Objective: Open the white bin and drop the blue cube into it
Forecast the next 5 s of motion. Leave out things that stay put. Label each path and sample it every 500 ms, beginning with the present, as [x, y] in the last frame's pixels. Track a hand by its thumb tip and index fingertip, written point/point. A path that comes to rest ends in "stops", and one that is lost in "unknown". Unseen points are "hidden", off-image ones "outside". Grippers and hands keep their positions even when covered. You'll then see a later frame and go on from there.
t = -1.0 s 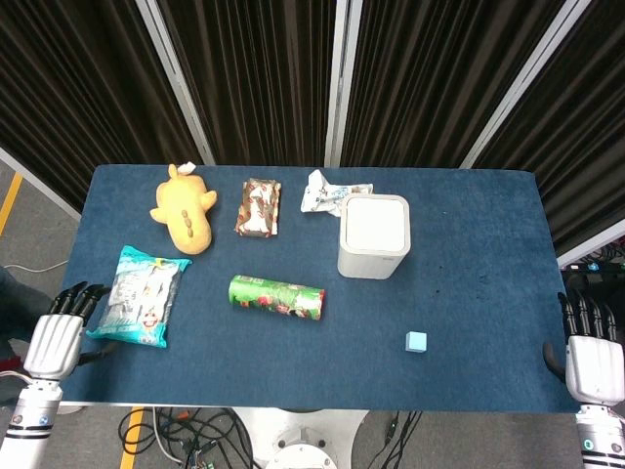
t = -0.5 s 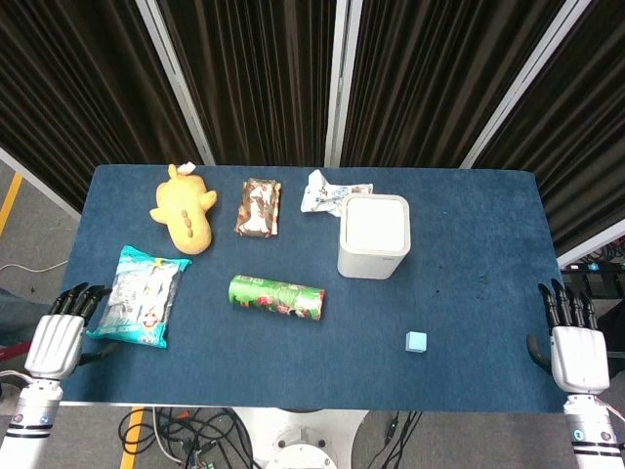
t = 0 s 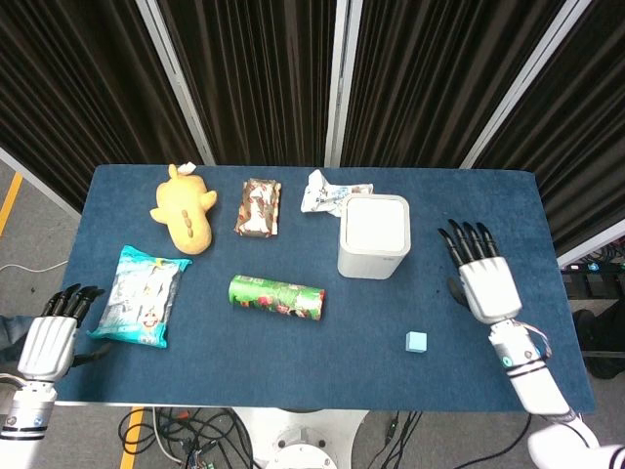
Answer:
light blue cube: [416, 342] [416, 342] [416, 342] [416, 342] [416, 342] [416, 342] [416, 342] [414, 342] [430, 300] [404, 240] [361, 239]
right robot hand: [450, 278]/[439, 230] [381, 269]/[362, 223] [376, 275]/[357, 229] [377, 270]/[360, 223] [404, 306]/[393, 259] [426, 350]/[411, 302] [425, 354]/[408, 311] [421, 354]/[411, 328] [436, 316]/[431, 286] [416, 248]/[415, 205] [423, 260]/[423, 201]

